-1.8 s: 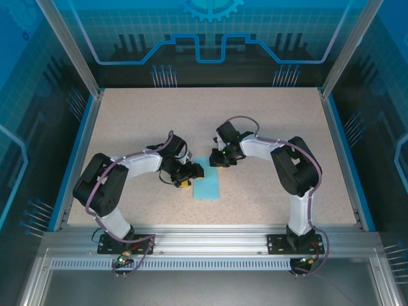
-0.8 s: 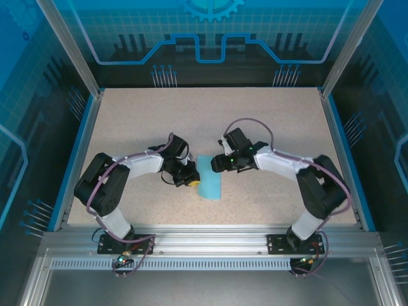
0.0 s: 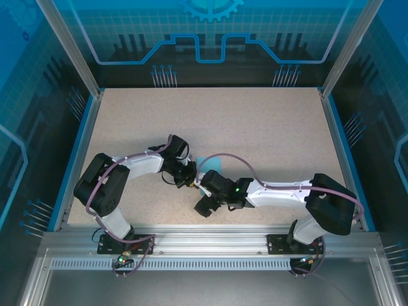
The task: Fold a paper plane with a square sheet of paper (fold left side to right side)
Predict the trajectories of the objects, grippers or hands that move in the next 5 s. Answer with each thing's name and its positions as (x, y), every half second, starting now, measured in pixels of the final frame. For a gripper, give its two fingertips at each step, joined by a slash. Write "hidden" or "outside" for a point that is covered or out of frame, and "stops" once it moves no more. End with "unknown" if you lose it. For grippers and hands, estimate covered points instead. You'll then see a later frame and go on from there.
robot's left gripper: (200, 184)/(201, 184) (200, 184)/(201, 184) (196, 186)/(203, 182) (198, 171)/(201, 169) (211, 174)/(213, 174) (211, 177)/(212, 176) (212, 177)/(212, 177) (212, 177)/(212, 177) (211, 177)/(213, 177) (206, 164)/(212, 163) (201, 173)/(203, 173)
robot's right gripper: (199, 206)/(213, 188) (203, 196)/(206, 193) (205, 194)/(205, 194) (206, 194)/(206, 194) (205, 192)/(205, 192) (213, 187)/(213, 187) (217, 186)/(217, 186) stops

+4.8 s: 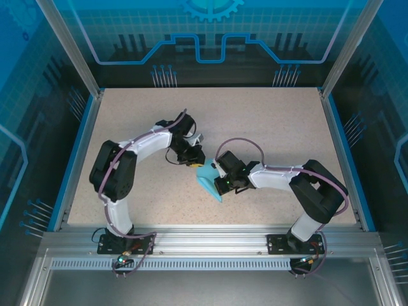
robot's left gripper: (201, 166)/(203, 165) (207, 181)/(209, 180) (206, 186)/(207, 185) stops
robot's right gripper: (218, 186)/(218, 186) (218, 187)/(218, 187) (218, 187)/(218, 187) (218, 186)/(219, 186) (216, 183)/(217, 183) (208, 194)/(208, 194) (211, 194)/(211, 194) (213, 196)/(213, 196) (214, 197)/(214, 197) (219, 200)/(219, 200) (227, 203)/(227, 203)

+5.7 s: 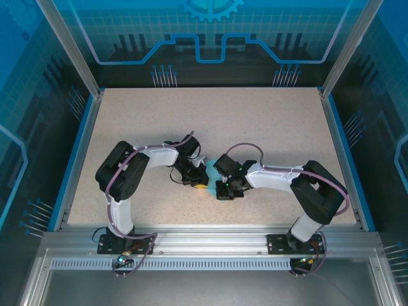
robot's left gripper: (205, 187)/(207, 187) (205, 184)/(207, 184) (211, 195)/(212, 195) (211, 194)/(211, 194) (209, 191)/(209, 191) (200, 185)/(200, 185) (189, 177)/(192, 177) (183, 179)/(195, 175) (190, 185)/(201, 178) (194, 188)/(205, 181) (202, 183)/(210, 178)
robot's right gripper: (221, 198)/(221, 198) (221, 198)/(221, 198) (222, 198)/(222, 198) (222, 198)/(222, 198) (222, 198)/(222, 198) (222, 198)/(222, 198) (221, 198)/(222, 198) (218, 182)/(228, 180) (216, 183)/(223, 181) (222, 180)/(223, 180) (223, 181)/(225, 180)

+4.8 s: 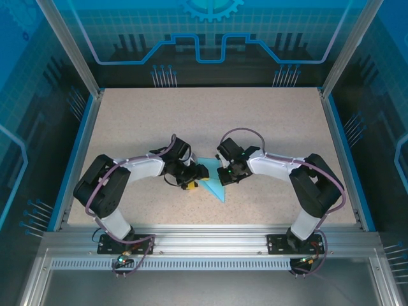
robot's left gripper: (197, 186)/(208, 180) (205, 179)/(209, 177) (207, 177)/(209, 176) (204, 178)/(209, 176) (197, 176)/(206, 170) (185, 164)/(195, 156) (194, 181)/(201, 176) (201, 182)/(209, 177) stops
robot's right gripper: (224, 180)/(224, 180) (223, 177)/(230, 175) (213, 194)/(223, 189) (216, 194)/(222, 191) (217, 195)/(220, 193) (215, 196)/(216, 195) (215, 196)/(216, 196) (215, 197)/(215, 197) (214, 197)/(216, 197) (212, 187)/(218, 186) (211, 185)/(216, 186)

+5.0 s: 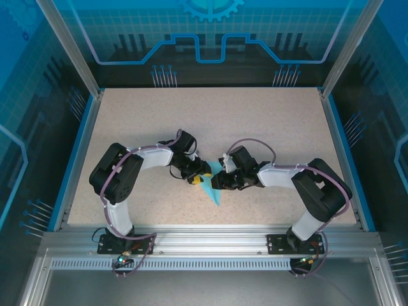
robot's left gripper: (202, 181)/(210, 177) (202, 181)/(210, 176) (202, 181)/(210, 176) (202, 181)/(210, 176) (202, 181)/(210, 176) (201, 181)/(210, 176) (210, 172)/(212, 170) (213, 175)/(214, 174) stops
robot's right gripper: (211, 186)/(216, 186) (214, 185)/(214, 185) (217, 187)/(218, 187) (218, 186)/(219, 186) (219, 187)/(219, 187) (219, 187)/(219, 187) (219, 187)/(219, 187) (219, 187)/(219, 187) (219, 187)/(219, 187) (220, 185)/(224, 185) (211, 189)/(213, 189)

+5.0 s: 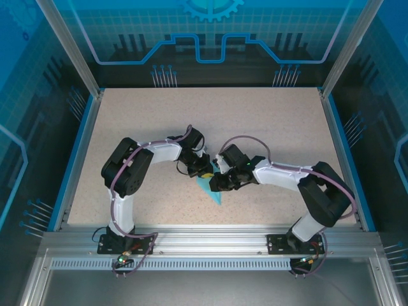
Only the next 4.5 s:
robot's right gripper: (211, 189)/(213, 188) (212, 196)/(214, 196) (213, 197)/(216, 197) (214, 198)/(216, 198) (215, 199)/(217, 199) (216, 200)/(218, 200) (218, 202)/(220, 202) (220, 204)/(223, 203) (224, 207)/(226, 207) (221, 200)/(223, 200)

